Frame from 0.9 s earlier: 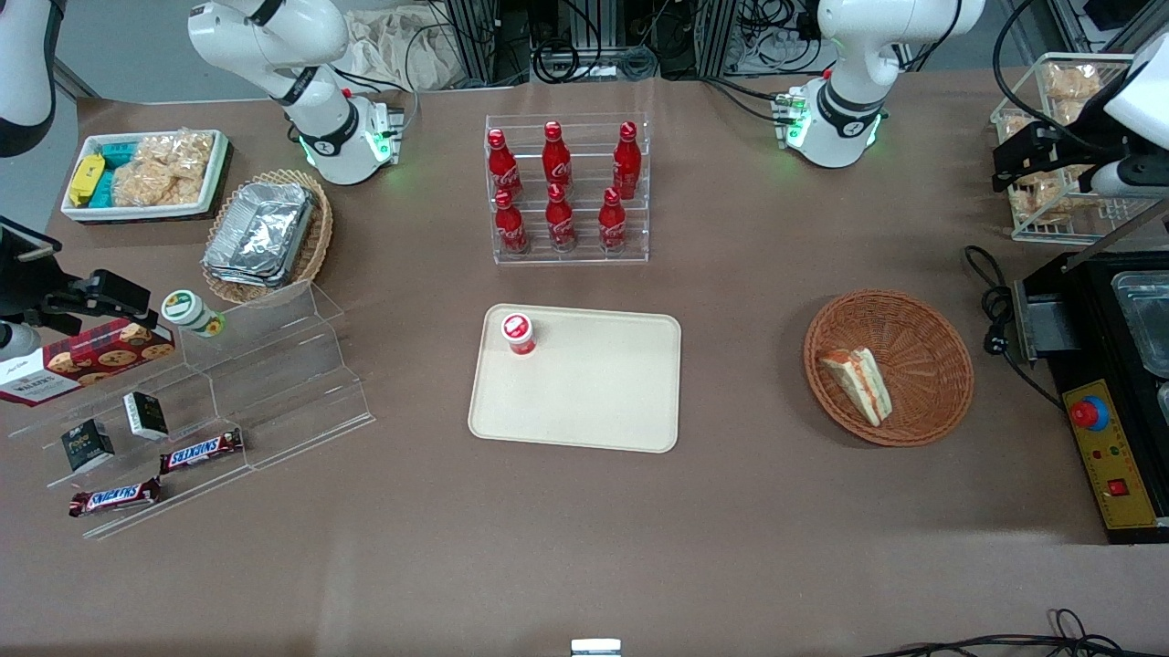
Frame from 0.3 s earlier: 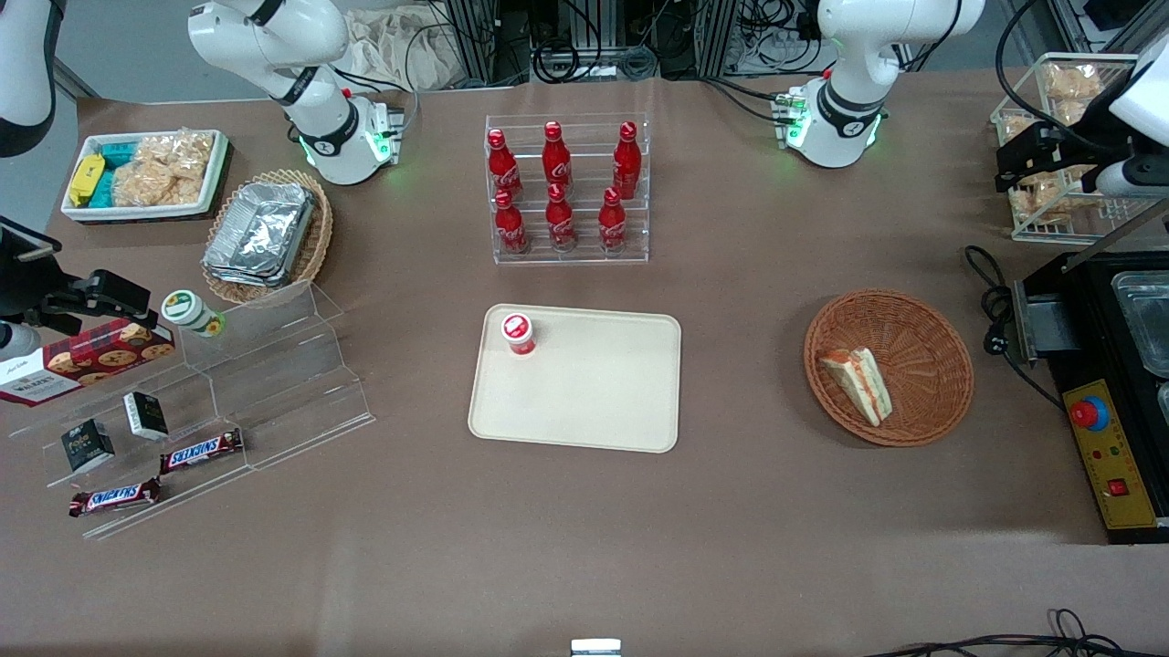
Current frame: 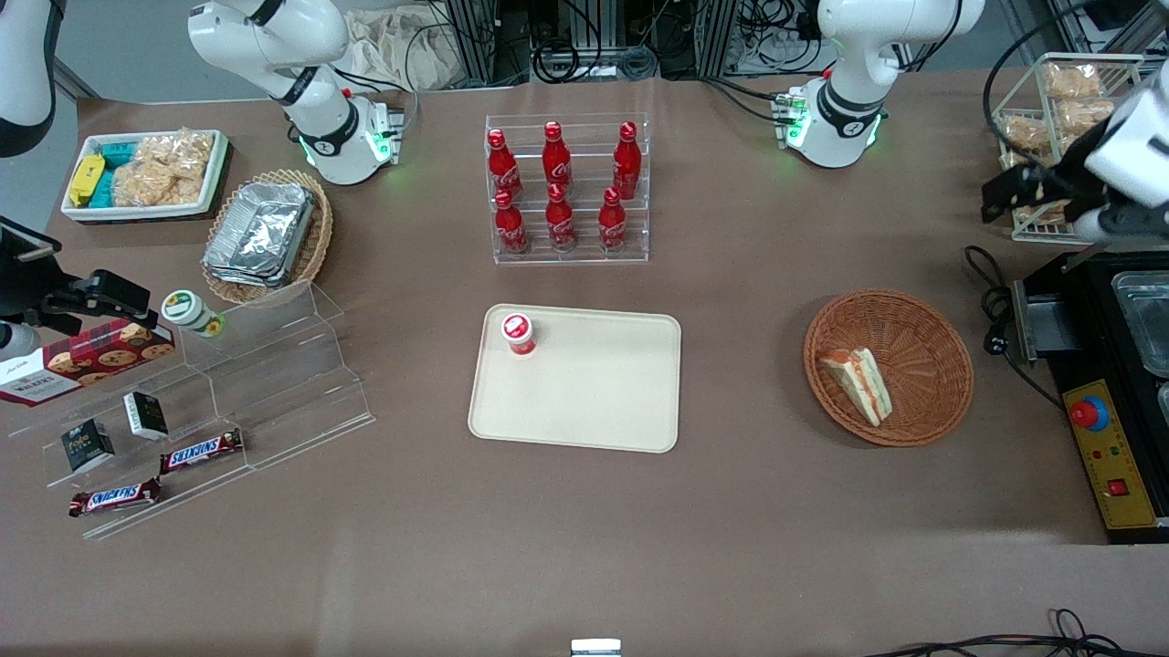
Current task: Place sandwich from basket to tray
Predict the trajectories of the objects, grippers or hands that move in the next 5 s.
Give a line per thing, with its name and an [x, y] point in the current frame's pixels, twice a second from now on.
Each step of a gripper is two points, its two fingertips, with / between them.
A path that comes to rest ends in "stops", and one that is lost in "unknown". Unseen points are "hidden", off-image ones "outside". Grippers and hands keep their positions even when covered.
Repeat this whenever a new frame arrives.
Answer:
wrapped triangular sandwich: [859, 383] [859, 383] [859, 383] [859, 383] [859, 383] [874, 372] [879, 334] [819, 286] [721, 295] hidden hidden
gripper: [985, 227]/[1059, 226] [911, 345]/[970, 326] [875, 394]/[922, 369] [850, 402]/[892, 376] [852, 396]/[873, 383] [884, 385]/[893, 381] [885, 331]/[897, 327] [815, 243]/[828, 240] [705, 264]/[716, 261] [644, 358]/[653, 355] [646, 386]/[654, 383]

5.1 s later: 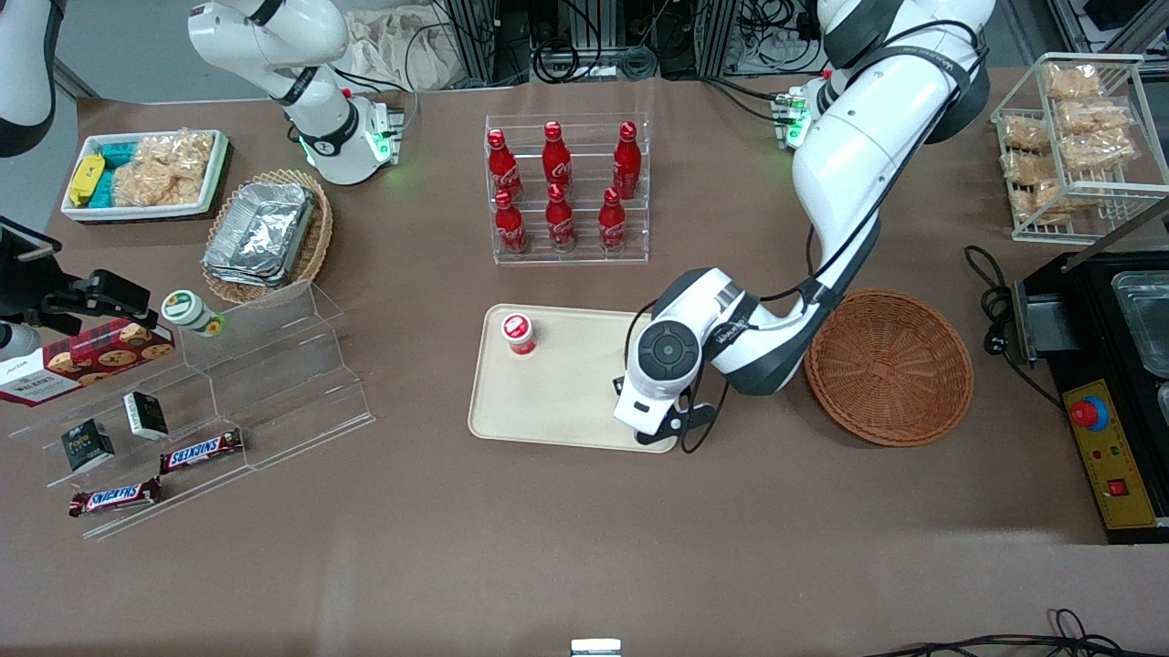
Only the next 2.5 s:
gripper: [648, 389]/[656, 386] [645, 396]/[657, 392] [646, 406]/[692, 384] [730, 378]/[783, 340] [819, 323]/[881, 290] [934, 276]/[1003, 257]

